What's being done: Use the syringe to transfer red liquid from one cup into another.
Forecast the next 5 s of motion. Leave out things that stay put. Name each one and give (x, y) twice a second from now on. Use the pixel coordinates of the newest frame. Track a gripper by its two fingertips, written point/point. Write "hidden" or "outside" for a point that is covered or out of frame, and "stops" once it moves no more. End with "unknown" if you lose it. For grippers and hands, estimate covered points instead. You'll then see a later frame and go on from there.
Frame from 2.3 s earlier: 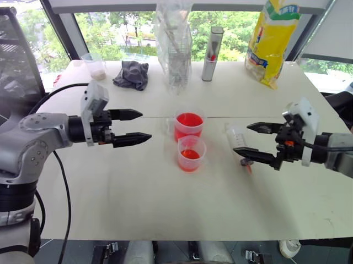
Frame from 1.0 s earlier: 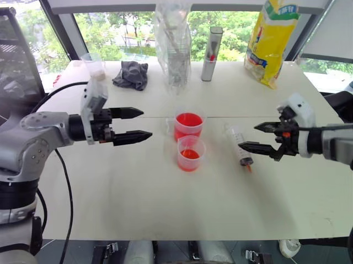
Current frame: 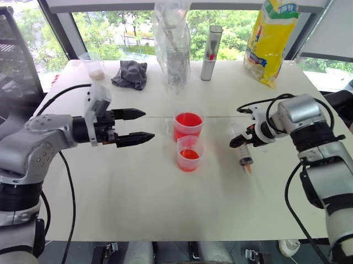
clear plastic syringe: (239, 145) (237, 125) (215, 62) (190, 84) (186, 92) (187, 95) (187, 97) (186, 98) (188, 99) (190, 98) (191, 98)
left gripper: (146, 114)/(155, 135) (145, 111)/(155, 132) (145, 88)/(157, 109) (147, 68)/(160, 89) (166, 62)/(178, 85) (179, 65)/(190, 88) (186, 70)/(196, 92) (190, 77)/(196, 87) (192, 80)/(196, 82) (195, 77)/(198, 79) (196, 74)/(199, 77)
right gripper: (229, 145)/(244, 135) (227, 126)/(236, 119) (203, 65)/(219, 58) (179, 87)/(195, 80) (177, 97)/(191, 89) (178, 100)/(192, 92) (178, 102)/(192, 94) (177, 104)/(191, 96) (178, 104)/(192, 97) (180, 104)/(194, 97) (181, 105)/(195, 98)

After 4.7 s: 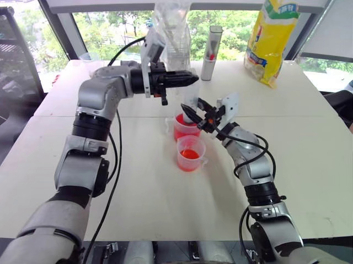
clear plastic syringe: (191, 97) (191, 98) (191, 95) (190, 89) (188, 86) (194, 80) (197, 111) (196, 111) (196, 113) (194, 115) (192, 116)
left gripper: (196, 75)/(199, 78) (196, 74)/(200, 76) (196, 68)/(200, 74) (178, 63)/(187, 78) (156, 62)/(168, 79) (157, 62)/(169, 80) (170, 63)/(181, 81) (184, 64)/(192, 80) (198, 75)/(202, 82) (202, 81)/(206, 84) (201, 82)/(204, 86)
right gripper: (181, 104)/(195, 97) (181, 106)/(195, 99) (180, 104)/(195, 98) (179, 99)/(195, 91) (177, 95)/(193, 86) (181, 96)/(201, 86) (186, 122)/(204, 114) (185, 123)/(202, 114) (184, 125)/(202, 116) (183, 125)/(201, 116) (180, 124)/(199, 114)

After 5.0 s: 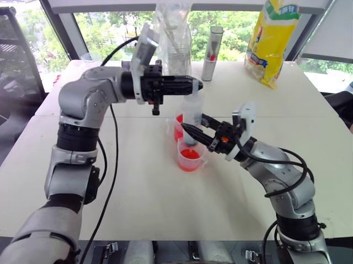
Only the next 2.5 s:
clear plastic syringe: (192, 116) (191, 122) (198, 111) (200, 105) (216, 117) (238, 131)
left gripper: (201, 82)/(204, 86) (198, 90)/(200, 94) (195, 84)/(200, 102) (151, 78)/(158, 97) (153, 87)/(162, 106) (158, 96)/(167, 117)
right gripper: (180, 124)/(199, 114) (179, 129)/(196, 119) (186, 119)/(204, 111) (186, 112)/(206, 103) (204, 120)/(220, 112) (227, 129)/(239, 122)

